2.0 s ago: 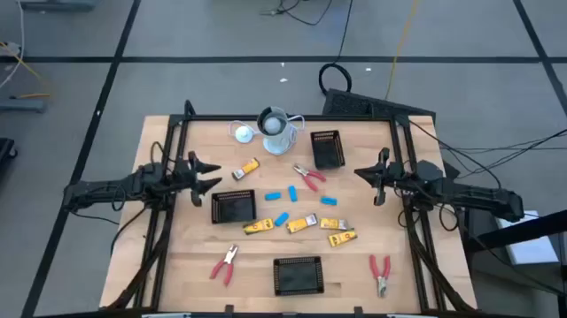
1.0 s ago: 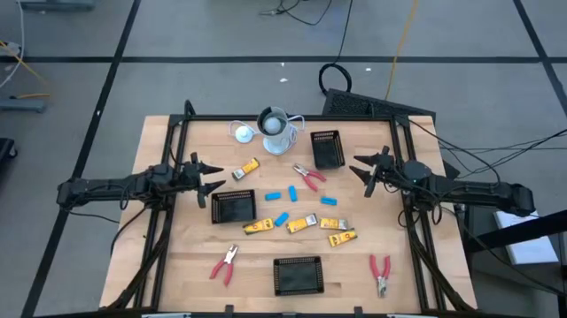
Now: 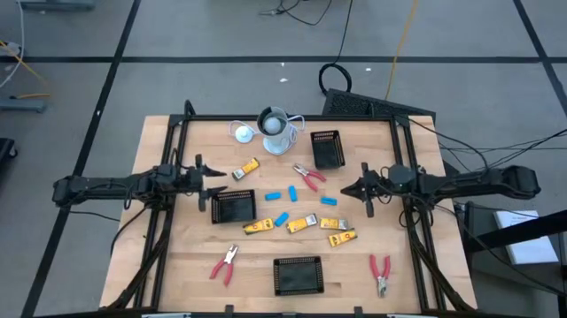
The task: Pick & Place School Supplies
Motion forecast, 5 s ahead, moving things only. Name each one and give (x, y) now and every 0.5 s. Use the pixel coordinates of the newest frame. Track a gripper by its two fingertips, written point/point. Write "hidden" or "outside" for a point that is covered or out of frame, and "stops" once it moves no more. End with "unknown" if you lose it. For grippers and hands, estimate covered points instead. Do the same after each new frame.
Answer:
robot's right gripper: (343, 195)/(343, 195) (331, 208)/(330, 198) (333, 221)/(332, 213) (355, 244)/(355, 236) (377, 271)/(380, 264) (369, 281)/(372, 274) (360, 289)/(361, 282) (340, 274)/(340, 266) (358, 276)/(361, 265) (362, 271)/(368, 258) (370, 269)/(377, 256)

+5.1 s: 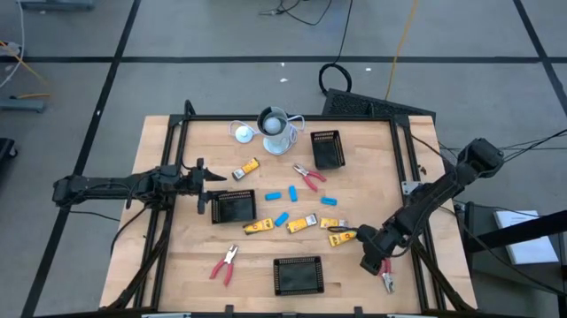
red-handled pliers: (383, 271) (383, 271) (383, 271) (382, 267) (381, 265) (371, 257) (332, 230) (313, 195) (315, 164) (325, 148) (327, 147)
yellow blade case: (301, 223) (301, 223) (301, 223) (301, 223) (301, 223) (299, 224) (287, 224) (283, 224) stops
yellow blade case: (334, 224) (334, 224) (334, 224) (334, 224) (334, 224) (329, 221) (304, 205) (294, 199) stops
yellow blade case: (343, 238) (343, 238) (343, 238) (343, 238) (343, 238) (339, 234) (318, 216) (310, 209) stops
robot's right gripper: (367, 269)/(375, 257) (370, 275)/(379, 262) (370, 271)/(376, 261) (370, 263)/(371, 261) (365, 256)/(366, 254) (347, 242)/(348, 241) (304, 234)/(304, 232) (295, 193)/(295, 191) (301, 161)/(301, 159) (313, 148)/(313, 146) (320, 150)/(320, 149)

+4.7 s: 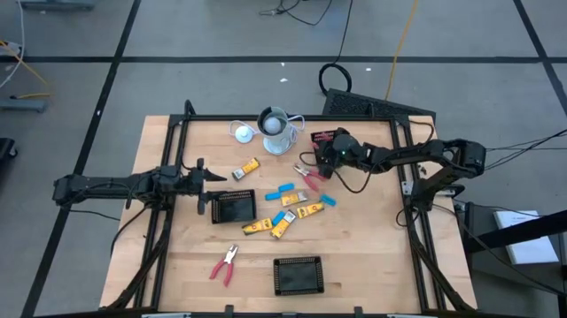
red-handled pliers: (309, 176) (309, 176) (309, 176) (309, 176) (309, 176) (309, 176) (309, 176) (309, 176) (307, 177) (298, 181) (298, 173)
robot's right gripper: (317, 149)/(317, 147) (319, 151)/(321, 147) (316, 150)/(323, 139) (312, 177)/(315, 166) (314, 182)/(316, 173) (315, 183)/(317, 173) (312, 179)/(314, 169) (309, 188)/(310, 178) (305, 193)/(307, 183) (305, 189)/(305, 188) (303, 183)/(303, 182)

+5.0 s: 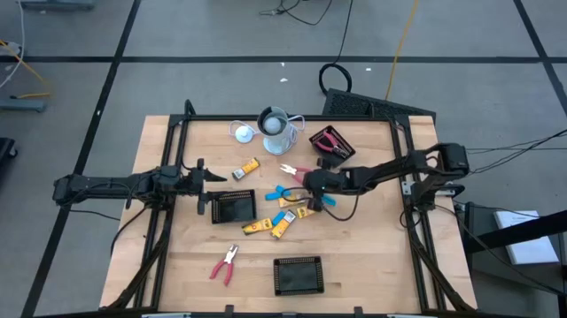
red-handled pliers: (298, 173) (317, 153) (329, 143) (331, 146) (333, 149) stops
robot's left gripper: (227, 181)/(228, 193) (227, 181)/(228, 193) (227, 181)/(228, 193) (227, 181)/(228, 193) (227, 181)/(228, 193) (227, 181)/(228, 193) (227, 181)/(228, 193) (228, 181)/(228, 193) (226, 172)/(229, 182) (238, 168)/(242, 178) (246, 160)/(253, 171)
robot's right gripper: (303, 183)/(303, 182) (323, 156)/(323, 155) (332, 153)/(333, 152) (336, 157)/(337, 156) (336, 157)/(337, 155) (334, 158)/(337, 152) (321, 171)/(324, 161) (318, 210)/(319, 200) (323, 208)/(324, 198) (319, 197)/(320, 186) (322, 196)/(322, 185)

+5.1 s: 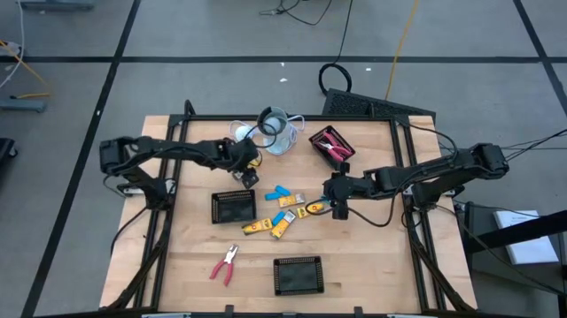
robot's left gripper: (246, 161)/(253, 172) (244, 161)/(251, 172) (245, 163)/(251, 173) (248, 167)/(250, 171) (247, 169)/(248, 170) (241, 160)/(242, 161) (241, 171)/(242, 173) (244, 186)/(244, 188) (239, 200)/(239, 202) (239, 204)/(240, 208) (239, 196)/(243, 211)

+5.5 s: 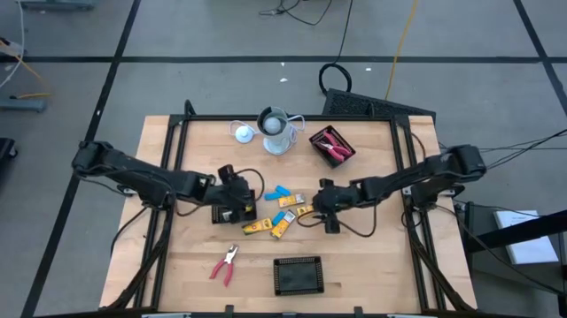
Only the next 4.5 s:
yellow blade case: (310, 209) (310, 209) (308, 209) (306, 209) (291, 199) (274, 196) (263, 198) stops
robot's left gripper: (246, 183)/(250, 200) (245, 180)/(250, 196) (244, 181)/(249, 196) (244, 181)/(249, 197) (251, 183)/(254, 200) (258, 187)/(261, 205) (255, 187)/(258, 204) (257, 188)/(260, 205) (258, 193)/(259, 202) (255, 192)/(257, 199)
robot's right gripper: (312, 216)/(311, 205) (311, 218)/(310, 205) (309, 213)/(309, 210) (305, 213)/(304, 210) (288, 201)/(287, 198) (271, 198)/(271, 195) (258, 200)/(258, 196) stops

